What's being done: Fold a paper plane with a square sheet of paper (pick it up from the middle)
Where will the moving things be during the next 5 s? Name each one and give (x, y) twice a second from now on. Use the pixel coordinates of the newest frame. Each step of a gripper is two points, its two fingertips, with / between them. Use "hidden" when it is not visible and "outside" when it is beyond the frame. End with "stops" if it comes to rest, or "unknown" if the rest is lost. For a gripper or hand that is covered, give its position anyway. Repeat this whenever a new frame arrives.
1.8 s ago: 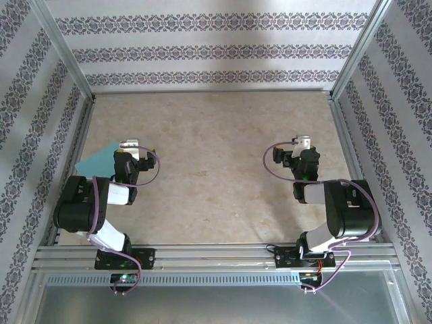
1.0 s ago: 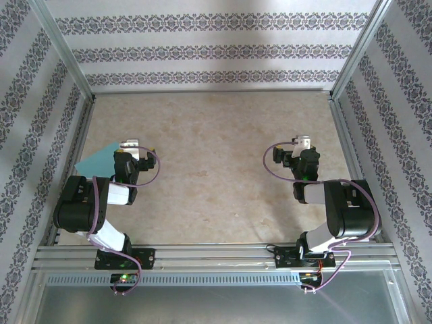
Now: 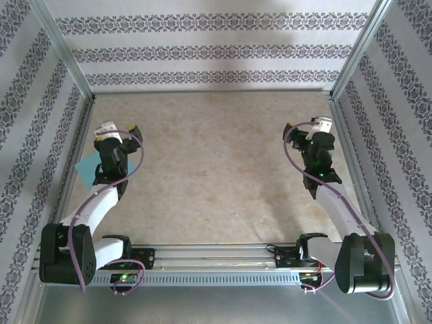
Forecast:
light blue paper sheet: (106, 169) (106, 169) (107, 169) (132, 165) (190, 177) stops
robot's left gripper: (108, 135)/(132, 128) (101, 155)/(119, 140) (112, 167)/(128, 151) (138, 165)/(154, 151) (195, 178)/(211, 165) (181, 164)/(200, 152) (178, 175)/(196, 167) (182, 177)/(201, 171) (181, 179)/(202, 175) stops
robot's right gripper: (292, 125)/(316, 130) (272, 137)/(290, 146) (264, 141)/(281, 150) (262, 141)/(278, 151) (254, 145)/(270, 155) (227, 160)/(239, 165) (207, 175)/(213, 177) (208, 179)/(212, 180) (217, 166)/(225, 169) (243, 156)/(261, 164) (245, 157)/(263, 165)

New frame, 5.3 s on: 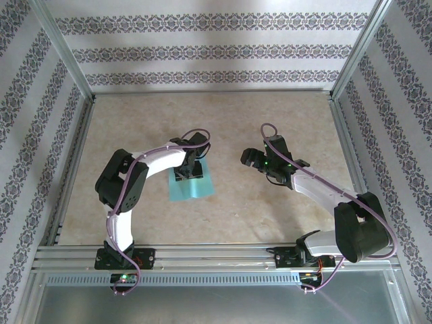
light blue paper sheet: (190, 177) (198, 175) (206, 174) (214, 172) (213, 172) (210, 173) stops
robot's left gripper: (184, 179)/(196, 177) (205, 164)/(211, 163) (213, 174)/(219, 172) (205, 175)/(212, 172) (203, 175)/(213, 171) (200, 176)/(207, 174) stops
robot's right gripper: (245, 157)/(263, 165) (253, 152)/(270, 162) (261, 157)/(276, 168) (261, 158)/(276, 169) (260, 160)/(275, 171) (259, 160)/(274, 171) (259, 160)/(274, 171) (258, 161)/(273, 172) (257, 162)/(272, 173) (256, 163)/(271, 174) (247, 161)/(261, 170)

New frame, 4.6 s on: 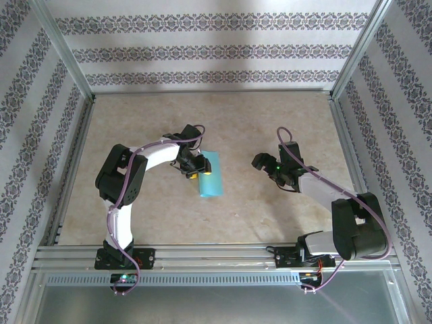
robot's left gripper: (199, 178)/(208, 176) (199, 179)/(208, 176) (199, 179)/(208, 177) (199, 179)/(208, 177) (199, 177)/(209, 174) (197, 160)/(204, 159) (210, 171)/(212, 170) (210, 177)/(211, 176) (207, 179)/(209, 179) (199, 181)/(201, 179) (198, 175)/(200, 174)
robot's right gripper: (256, 163)/(271, 174) (239, 161)/(251, 168) (220, 173)/(222, 174) (216, 175)/(217, 176) (217, 177)/(218, 177) stops

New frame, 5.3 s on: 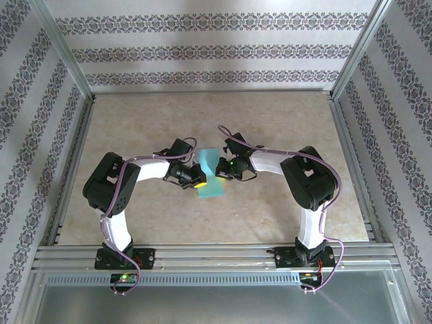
robot's left gripper: (205, 184)/(206, 183) (193, 188)/(195, 188) (204, 189)/(205, 189) (196, 197)/(197, 197) (203, 189)/(204, 188) (195, 199)/(196, 199) (205, 171)/(206, 171) (202, 173)/(203, 172) (194, 169)/(196, 169) (204, 163)/(205, 163) (200, 165)/(202, 165)

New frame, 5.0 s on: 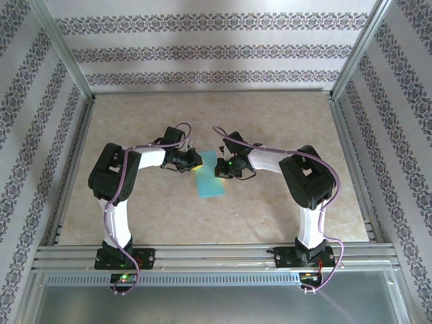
robot's left gripper: (200, 165)/(202, 165) (192, 157)/(194, 156) (198, 159)/(200, 158) (194, 158)/(195, 158) (182, 147)/(183, 146) (198, 163)/(199, 162) (197, 166)/(198, 166) stops
robot's right gripper: (219, 178)/(219, 178) (219, 178)/(219, 178) (219, 178)/(219, 178) (219, 177)/(219, 177) (218, 177)/(219, 177) (219, 175)/(221, 175) (212, 175)/(213, 175) (205, 184)/(205, 184) (202, 183)/(202, 183) (204, 187)/(204, 187) (210, 200)/(210, 200)

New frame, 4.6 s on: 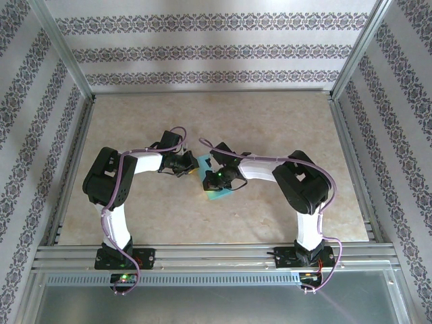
robot's left gripper: (197, 168)/(198, 168) (197, 167)/(198, 167) (197, 156)/(201, 155) (192, 164)/(197, 161) (205, 171)/(209, 169) (206, 175)/(209, 174) stops
robot's right gripper: (205, 190)/(205, 190) (211, 202)/(211, 202) (218, 170)/(220, 170) (222, 177)/(223, 177) (224, 178)/(230, 182) (233, 182)/(242, 187) (226, 192)/(234, 196) (224, 193)/(232, 197) (223, 195)/(230, 198) (222, 192)/(228, 195) (228, 192)/(228, 193)

